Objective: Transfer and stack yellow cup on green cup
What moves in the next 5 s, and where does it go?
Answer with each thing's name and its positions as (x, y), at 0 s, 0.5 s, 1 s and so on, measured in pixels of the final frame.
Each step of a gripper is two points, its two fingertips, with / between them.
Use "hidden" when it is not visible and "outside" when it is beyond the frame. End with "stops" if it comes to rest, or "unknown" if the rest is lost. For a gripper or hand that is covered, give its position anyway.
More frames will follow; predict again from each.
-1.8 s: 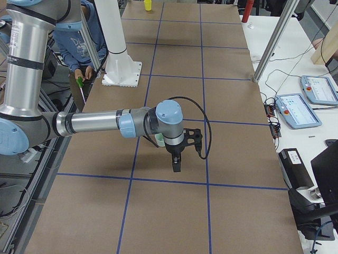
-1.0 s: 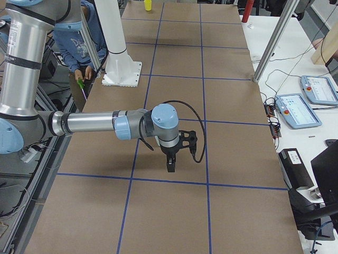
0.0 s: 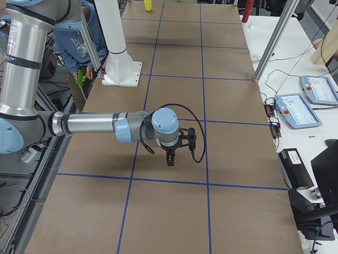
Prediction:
robot's left gripper: outside outside/(180, 4) (173, 5)/(180, 9) (169, 7)/(177, 10) (160, 6)/(168, 8) (151, 4)/(159, 5) (147, 10)/(155, 9) (145, 11)/(153, 10) (143, 10)/(151, 8) (143, 9)/(148, 8) (142, 4)/(147, 3)
robot's right gripper: (172, 143)/(172, 161) (171, 142)/(173, 160) (169, 143)/(172, 161) (171, 149)/(173, 167) (172, 150)/(174, 167) (171, 149)/(174, 166) (170, 150)/(173, 167) (169, 151)/(171, 168) (168, 151)/(171, 168) (168, 149)/(170, 166) (169, 148)/(171, 165)

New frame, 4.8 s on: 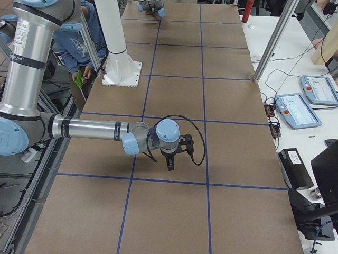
yellow cup: hidden hidden hidden hidden hidden hidden (211, 39) (203, 53) (199, 59) (195, 64) hidden
robot's left gripper: (143, 7)/(148, 6) outside (153, 1)/(158, 2) (173, 2)/(178, 4) (197, 6)/(202, 9) (213, 23)/(216, 27) (210, 42)/(208, 47) (202, 59)/(198, 63) (198, 64)/(190, 68) (193, 68)/(185, 71) (189, 68)/(181, 70)
robot's right gripper: (168, 148)/(170, 166) (171, 146)/(173, 163) (174, 144)/(175, 161) (177, 143)/(179, 160) (185, 138)/(187, 154) (193, 127)/(196, 143) (200, 111)/(203, 126) (200, 86)/(202, 101) (195, 68)/(195, 81) (190, 63)/(190, 75) (188, 63)/(187, 75)

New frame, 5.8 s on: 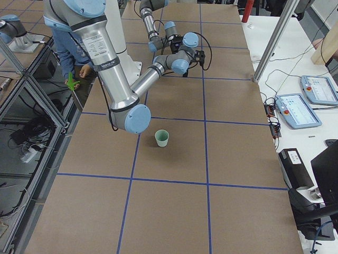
yellow cup: hidden hidden hidden hidden hidden (193, 83) (185, 109) (170, 125) (163, 133) stops
robot's left gripper: (185, 67)/(176, 69) (184, 67)/(175, 69) (184, 67)/(175, 69) (185, 66)/(177, 68) (188, 65)/(179, 67) (188, 64)/(180, 67) (189, 63)/(181, 66) stops
robot's right gripper: (184, 64)/(184, 76) (183, 66)/(183, 75) (183, 68)/(183, 72) (183, 68)/(183, 69) (184, 72)/(184, 73) (190, 84)/(190, 85) (179, 118)/(179, 119) (164, 131)/(164, 132) (158, 135)/(158, 136) stops

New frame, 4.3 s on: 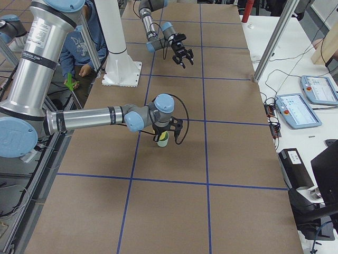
robot's left gripper: (190, 63)/(183, 66) (190, 63)/(183, 66) (190, 63)/(183, 66) (190, 63)/(183, 66) (194, 61)/(187, 64) (206, 48)/(199, 54) (209, 36)/(205, 42) (211, 18)/(209, 22) (204, 7)/(202, 10) outside/(192, 2) outside/(186, 1)
robot's right gripper: (158, 136)/(157, 137) (159, 137)/(159, 138) (160, 136)/(160, 137) (161, 132)/(159, 141) (169, 130)/(164, 145) (182, 138)/(178, 154) (190, 141)/(188, 158) (192, 140)/(191, 157) (195, 141)/(194, 158) (196, 144)/(195, 161) (191, 148)/(190, 165)

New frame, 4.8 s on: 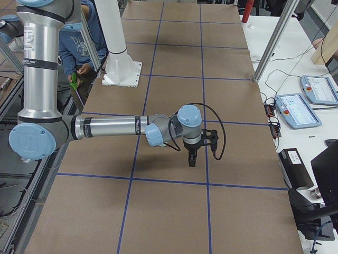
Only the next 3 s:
robot's right gripper: (194, 147)/(193, 164) (187, 149)/(185, 166) (185, 148)/(182, 166) (181, 148)/(180, 165) (181, 146)/(181, 163) (183, 147)/(183, 164) (184, 146)/(184, 163)

